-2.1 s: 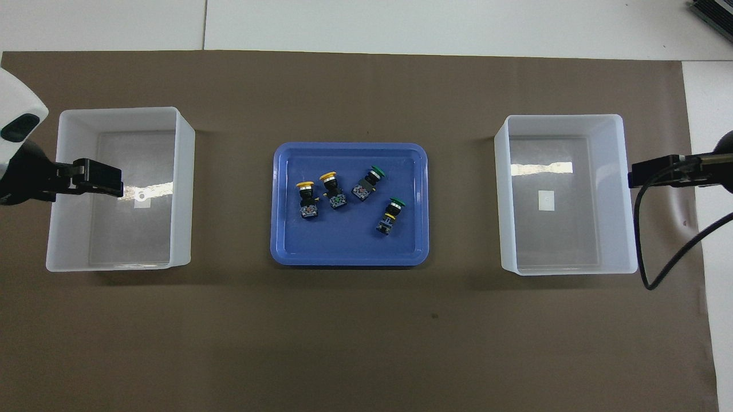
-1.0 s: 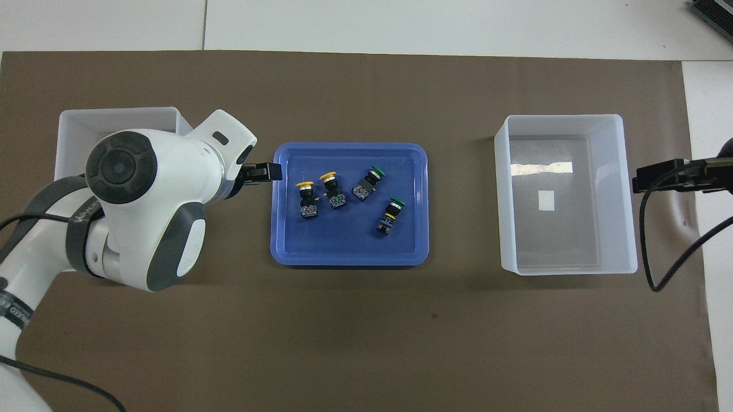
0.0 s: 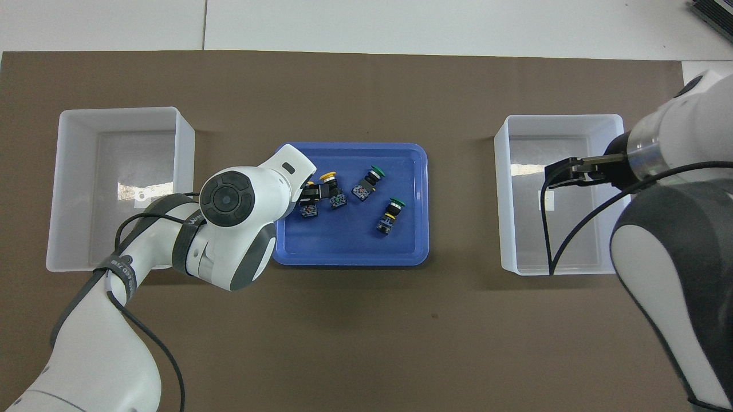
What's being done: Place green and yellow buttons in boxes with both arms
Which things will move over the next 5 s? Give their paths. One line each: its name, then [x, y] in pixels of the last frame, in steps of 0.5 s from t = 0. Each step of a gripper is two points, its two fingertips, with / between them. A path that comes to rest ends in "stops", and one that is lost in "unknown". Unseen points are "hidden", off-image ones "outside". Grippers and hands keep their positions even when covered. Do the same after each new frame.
yellow push button: [307, 199] [307, 199] [269, 173] [179, 167] [139, 171] [149, 181] [157, 188] stops
green push button: [391, 216] [391, 216] hidden hidden hidden [419, 189] [484, 173] [555, 170] [564, 185] stops
robot's left gripper: [321, 191]/[283, 195] [311, 194]/[296, 195] [282, 167]/[266, 170] [165, 146]/[147, 148] [162, 175]/[137, 176] [157, 156]/[111, 157] [246, 141]/[204, 151] [325, 170]/[296, 177] [337, 174]/[312, 181] [341, 181]/[317, 188] [340, 184]/[323, 189]
robot's right gripper: [537, 189]/[484, 190] [432, 207]/[389, 200] [412, 225]/[373, 216] [410, 232]/[373, 223] [399, 227]/[386, 223] [446, 193]/[430, 189] [567, 174]/[552, 175] [572, 194]/[557, 194] [569, 196]/[555, 197] [578, 192]/[550, 193] [590, 167]/[544, 166]

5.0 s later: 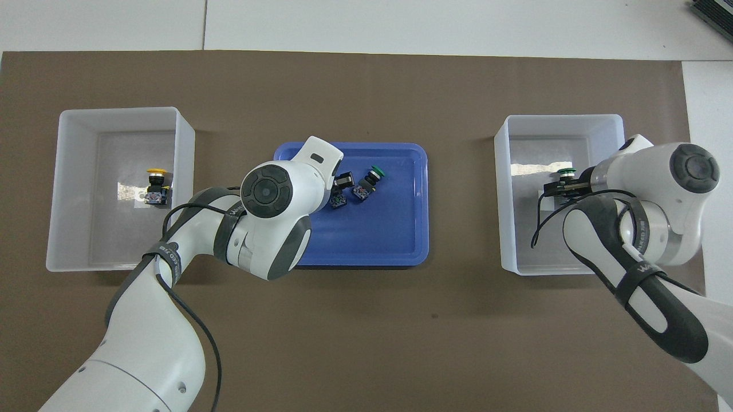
yellow push button: [333, 190] [331, 188] [261, 163] [183, 171] [118, 180] [125, 191] stops
green push button: [368, 183] [368, 183] [368, 183] [368, 183] [368, 183] [368, 183] [379, 179] [437, 160] [522, 154] [550, 180] [550, 201]
robot's left gripper: [341, 184]/[324, 190] [315, 166]/[298, 172] [196, 145]/[176, 150] [126, 165]/[105, 167] [130, 183]/[104, 184] [111, 165]/[65, 166] [98, 162]/[44, 163] [85, 198]/[19, 196] [82, 210]/[16, 209] [77, 198]/[10, 197] [77, 197]/[11, 197]
robot's right gripper: [592, 167]/[547, 168] [528, 176]/[483, 166] [458, 187]/[420, 167] [395, 201]/[360, 179] [387, 198]/[351, 180] [384, 193]/[349, 175] [378, 192]/[362, 185] [450, 165]/[430, 159] [547, 171]/[526, 171] [568, 202]/[550, 204] [561, 210]/[537, 211]

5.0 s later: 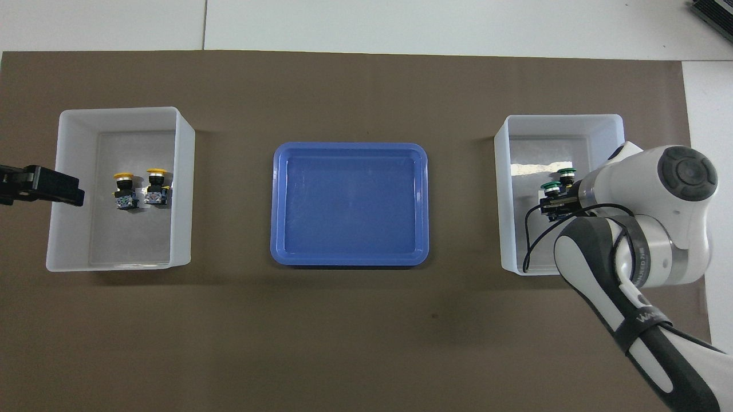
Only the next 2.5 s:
robot's right gripper: [560, 210]/[539, 211] [582, 189]/[538, 192] [628, 176]/[575, 178] [703, 188]/[638, 186] [708, 190]/[644, 187] [713, 192]/[649, 188]

